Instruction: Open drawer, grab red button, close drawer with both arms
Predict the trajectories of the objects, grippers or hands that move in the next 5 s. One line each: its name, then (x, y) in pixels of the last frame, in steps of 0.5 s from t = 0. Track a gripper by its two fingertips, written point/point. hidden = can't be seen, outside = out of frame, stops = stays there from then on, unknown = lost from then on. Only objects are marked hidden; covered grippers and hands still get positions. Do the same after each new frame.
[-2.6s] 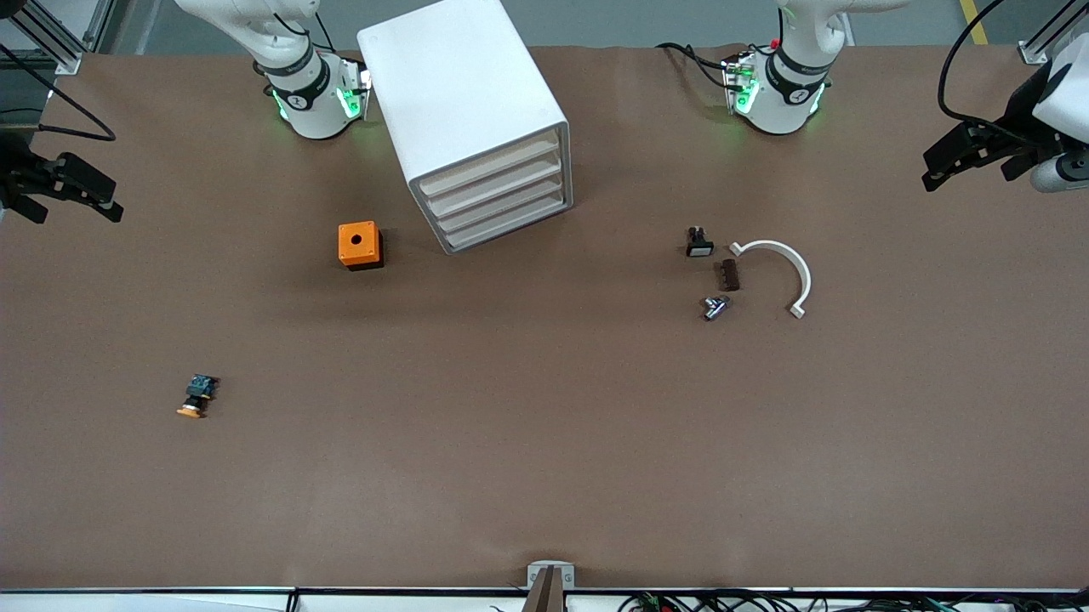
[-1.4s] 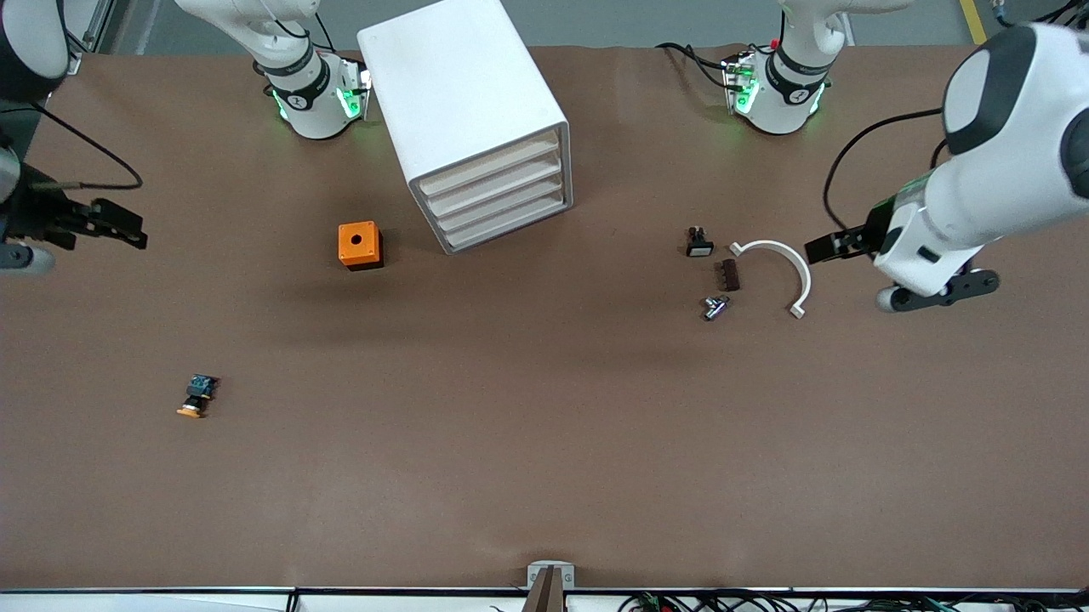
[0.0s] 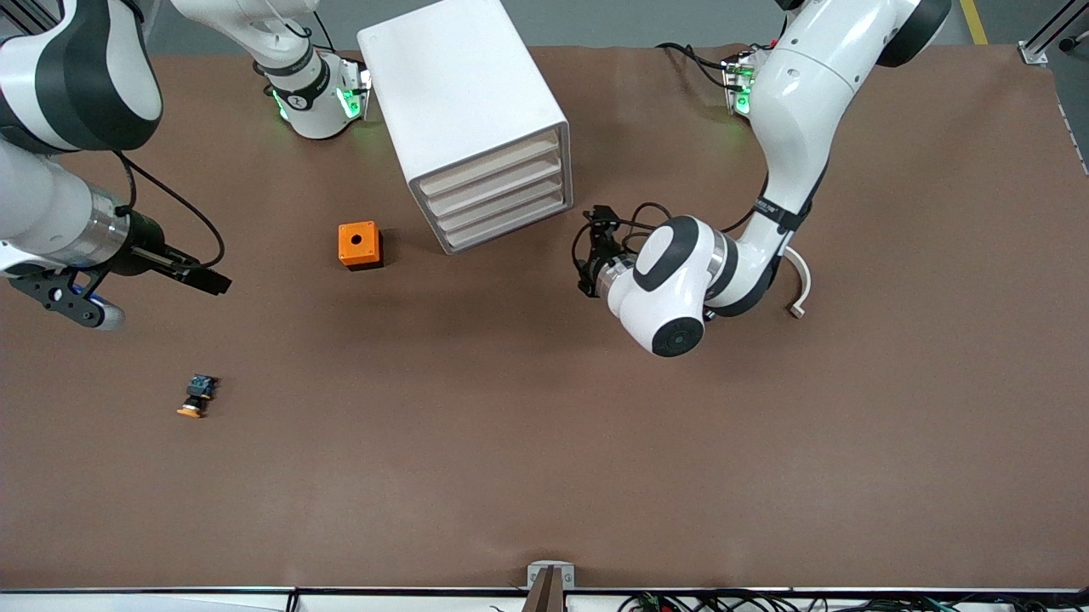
white drawer: (473, 136) (473, 136) (473, 136) (473, 137) (484, 160) (512, 216) stops
red push button: hidden hidden hidden hidden (487, 185) (515, 233) stops
robot's left gripper: (578, 259)/(586, 214) (544, 232)/(540, 202) (521, 204)/(514, 177) (514, 185)/(510, 173) (518, 194)/(517, 189) (548, 248)/(547, 243) (557, 283)/(550, 256) (604, 334)/(602, 290) (647, 351)/(658, 301) (653, 348)/(683, 306) (607, 335)/(644, 302)
robot's right gripper: (175, 259)/(225, 285) (175, 259)/(225, 285) (175, 259)/(225, 285) (175, 259)/(225, 285) (175, 259)/(225, 285) (179, 258)/(228, 285) (342, 229)/(384, 264) (466, 220)/(503, 254) (495, 226)/(530, 259) (496, 227)/(530, 260) (507, 226)/(532, 251)

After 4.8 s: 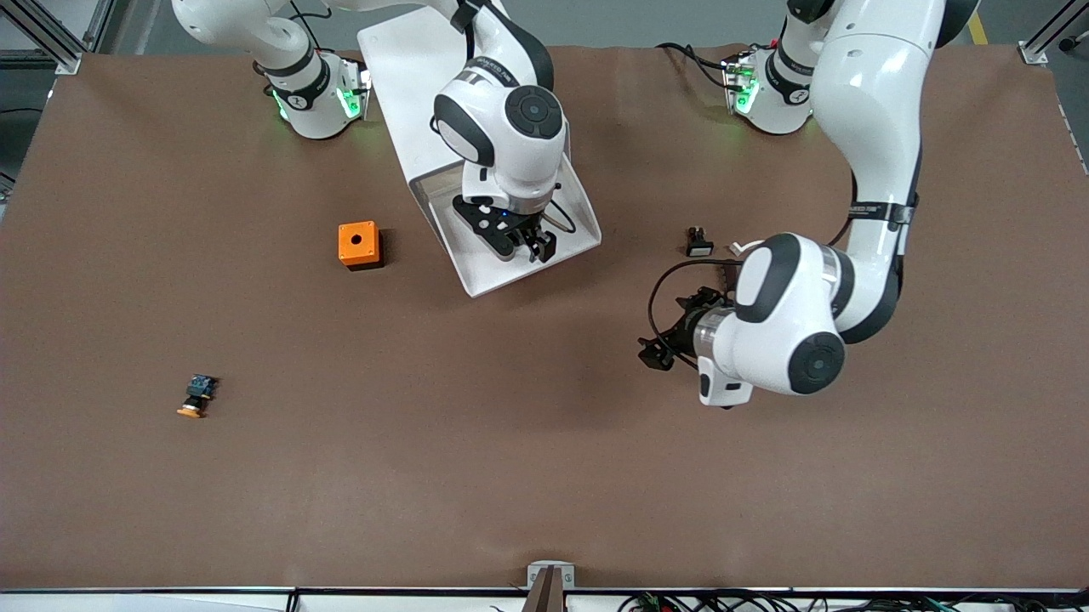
white drawer: (512, 219) (512, 219) (512, 219) (511, 218) (484, 158) (473, 136) stops
red push button: (514, 236) (511, 237) (471, 254) (278, 353) (254, 385) (254, 400) (262, 401) stops
robot's left gripper: (641, 341)/(676, 304) (575, 328)/(613, 298) (554, 316)/(593, 289) (527, 291)/(566, 265) (497, 247)/(534, 222) (477, 217)/(514, 192) (491, 245)/(525, 215) (599, 344)/(634, 307) (740, 360)/(781, 321) (876, 300)/(933, 271) (942, 234)/(1011, 217)
robot's right gripper: (500, 224)/(533, 256) (513, 230)/(529, 245) (462, 244)/(481, 258) (273, 339)/(297, 345) (233, 385)/(255, 387) (243, 393)/(264, 395) (225, 392)/(267, 394) (171, 346)/(223, 348) (101, 270)/(164, 273) (65, 259)/(132, 260) (43, 264)/(113, 265)

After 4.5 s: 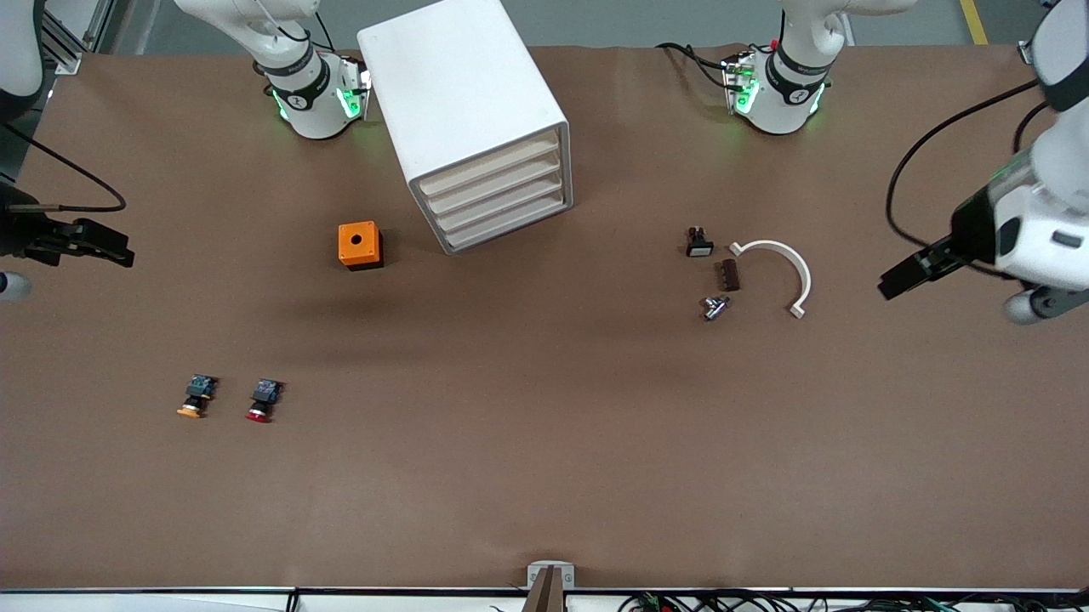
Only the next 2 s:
robot's left gripper: (884, 294)/(942, 266) (942, 230)/(1010, 214) (928, 193)/(999, 179) (925, 185)/(996, 173) (915, 186)/(987, 174)
robot's right gripper: (63, 259)/(130, 261) (42, 263)/(113, 265) (47, 234)/(118, 234) (43, 209)/(111, 209) (54, 212)/(121, 211)

